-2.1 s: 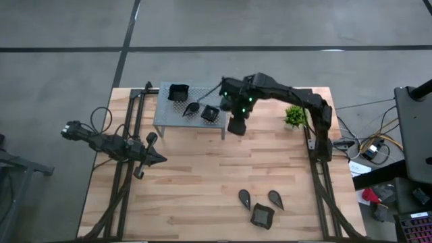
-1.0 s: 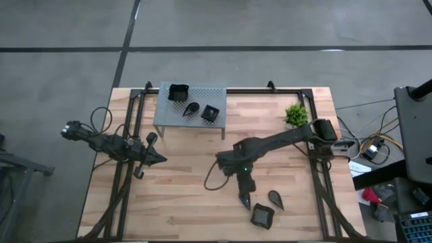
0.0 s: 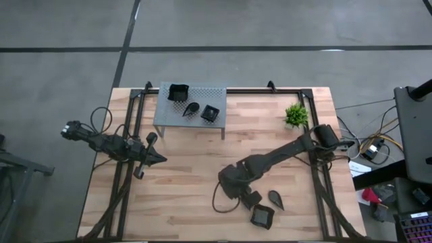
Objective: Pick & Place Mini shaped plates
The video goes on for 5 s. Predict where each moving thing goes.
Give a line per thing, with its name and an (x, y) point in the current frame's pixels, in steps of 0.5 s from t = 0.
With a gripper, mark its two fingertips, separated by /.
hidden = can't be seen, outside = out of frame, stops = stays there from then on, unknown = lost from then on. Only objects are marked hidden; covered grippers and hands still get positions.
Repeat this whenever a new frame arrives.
black teardrop plate: (244, 198) (244, 198) (245, 199) (242, 196) (234, 187) (226, 178) (215, 157) (204, 130) (195, 107) (192, 107) (192, 106)
robot's right gripper: (237, 197)/(234, 193) (238, 197)/(234, 192) (241, 195)/(238, 191) (241, 192)/(239, 191) (238, 186)/(238, 186) (231, 172)/(231, 172) (219, 151)/(219, 151) (207, 122)/(207, 122) (203, 101)/(203, 101) (198, 101)/(198, 101) (197, 100)/(197, 100)

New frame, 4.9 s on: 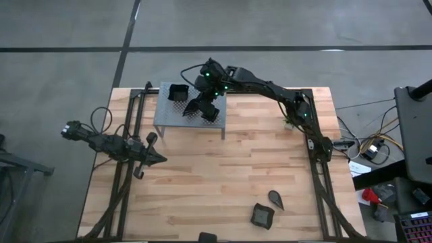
robot's right gripper: (197, 100)/(197, 100) (197, 101)/(197, 101) (197, 101)/(197, 100) (198, 102)/(199, 98) (215, 116)/(216, 114) (224, 143)/(224, 141) (226, 171)/(226, 171) (240, 188)/(240, 188) (263, 188)/(263, 188) (273, 190)/(273, 190) (270, 194)/(269, 189)

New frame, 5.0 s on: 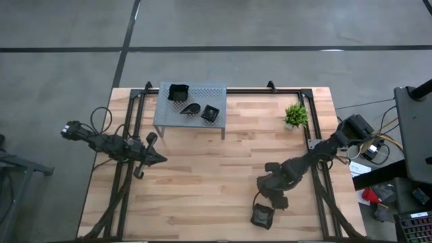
robot's right gripper: (270, 194)/(269, 189) (275, 190)/(275, 188) (282, 207)/(282, 207) (285, 207)/(285, 207) (285, 211)/(285, 211) (273, 204)/(273, 204) (268, 200)/(268, 200) (267, 196)/(267, 195) (267, 195)/(268, 191) stops

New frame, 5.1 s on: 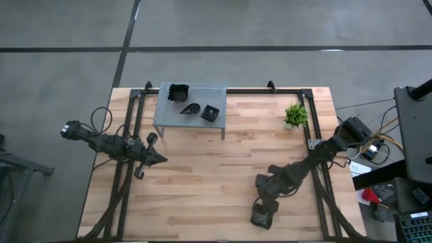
black teardrop plate: hidden hidden (223, 140) (209, 122) (198, 108) hidden hidden hidden hidden hidden hidden
robot's right gripper: (265, 192)/(265, 192) (244, 175)/(244, 175) (223, 145)/(223, 145) (209, 120)/(209, 120) (200, 113)/(200, 113) (187, 112)/(187, 112) (189, 111)/(189, 111) (191, 112)/(191, 112) (191, 115)/(190, 110) (192, 107)/(192, 102) (205, 93)/(205, 92)

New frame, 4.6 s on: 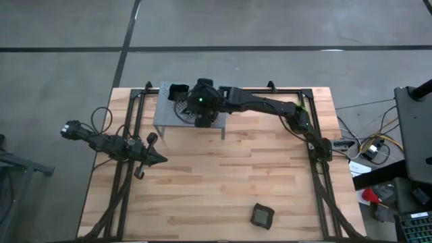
robot's right gripper: (194, 104)/(194, 100) (205, 93)/(205, 93) (205, 99)/(205, 99) (203, 102)/(203, 102) (200, 103)/(201, 103) (203, 103)/(203, 103) (201, 103)/(201, 103) (201, 104)/(201, 104) (221, 130)/(221, 130) (237, 167)/(237, 167) (263, 192)/(263, 186)

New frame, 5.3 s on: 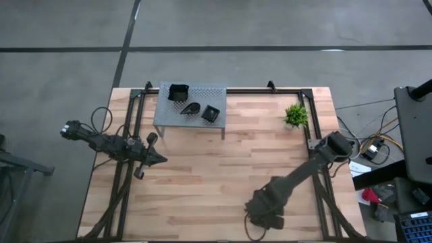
black square plate: (263, 216) (263, 216) (261, 216) (243, 211) (230, 210) (225, 209) (225, 209) (219, 208) (214, 206) stops
robot's right gripper: (277, 210)/(278, 204) (281, 226)/(282, 223) (272, 221)/(272, 221) (253, 217)/(253, 216) (242, 209)/(242, 209) (231, 209)/(231, 209) (241, 219)/(241, 219) (230, 214)/(230, 214) (220, 208)/(220, 208) (215, 206)/(215, 206) (226, 210)/(226, 210)

